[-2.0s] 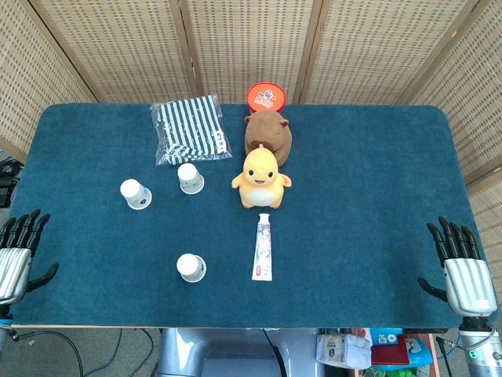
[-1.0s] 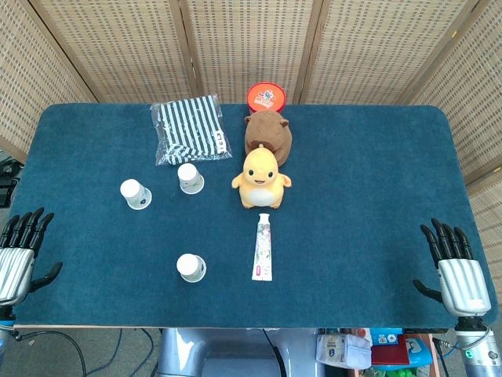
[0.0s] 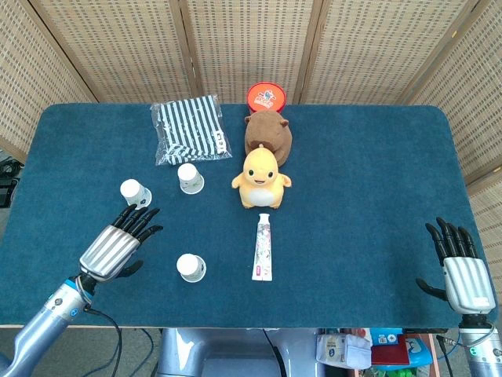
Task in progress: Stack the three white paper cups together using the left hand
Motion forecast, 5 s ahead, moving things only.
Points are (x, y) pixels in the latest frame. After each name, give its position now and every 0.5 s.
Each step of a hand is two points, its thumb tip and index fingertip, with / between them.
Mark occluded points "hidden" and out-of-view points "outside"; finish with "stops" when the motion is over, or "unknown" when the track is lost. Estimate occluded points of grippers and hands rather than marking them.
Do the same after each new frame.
white paper cup: (191, 268) (191, 268) (191, 268) (191, 268) (188, 258) (180, 212) (183, 182) (190, 172) (188, 169) (187, 171) (191, 175)
left robot hand: (142, 262)/(162, 228) (169, 268)/(192, 236) (177, 274)/(199, 243) (180, 277)/(199, 249) (177, 268)/(193, 242) (167, 226)/(180, 197) (173, 196)/(184, 166) (180, 184)/(191, 155) (179, 181)/(189, 152) (178, 179)/(190, 146) (179, 177)/(192, 135)
right robot hand: (417, 280)/(427, 224) (421, 278)/(434, 222) (424, 277)/(438, 220) (424, 276)/(439, 220) (425, 276)/(441, 219) (423, 276)/(437, 220) (425, 274)/(440, 219) (428, 273)/(446, 218) stops

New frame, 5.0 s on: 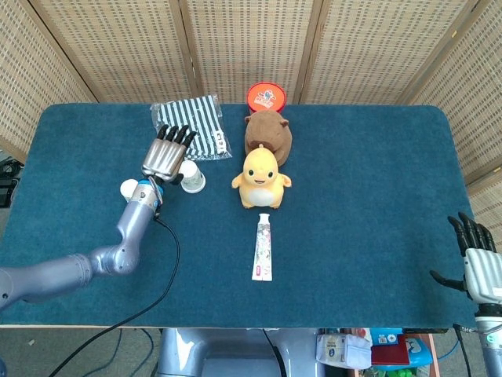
white paper cup: (136, 194) (136, 194) (136, 194) (136, 194) (136, 194) (136, 195) (139, 191) (150, 174) (166, 162) (177, 163) (186, 169)
left robot hand: (182, 176)/(195, 133) (137, 197)/(150, 163) (108, 203)/(117, 171) (110, 200)/(118, 171) (120, 200)/(128, 172) (123, 203)/(131, 176) (126, 199)/(133, 174) (136, 181)/(141, 157) (154, 169)/(158, 145) (165, 168)/(169, 145) (171, 171)/(179, 137)
right robot hand: (431, 272)/(449, 218) (428, 273)/(444, 218) (421, 276)/(432, 221) (419, 277)/(429, 221) (419, 277)/(430, 221) (419, 276)/(430, 221) (417, 277)/(429, 221) (415, 277)/(426, 222) (418, 276)/(430, 221) stops

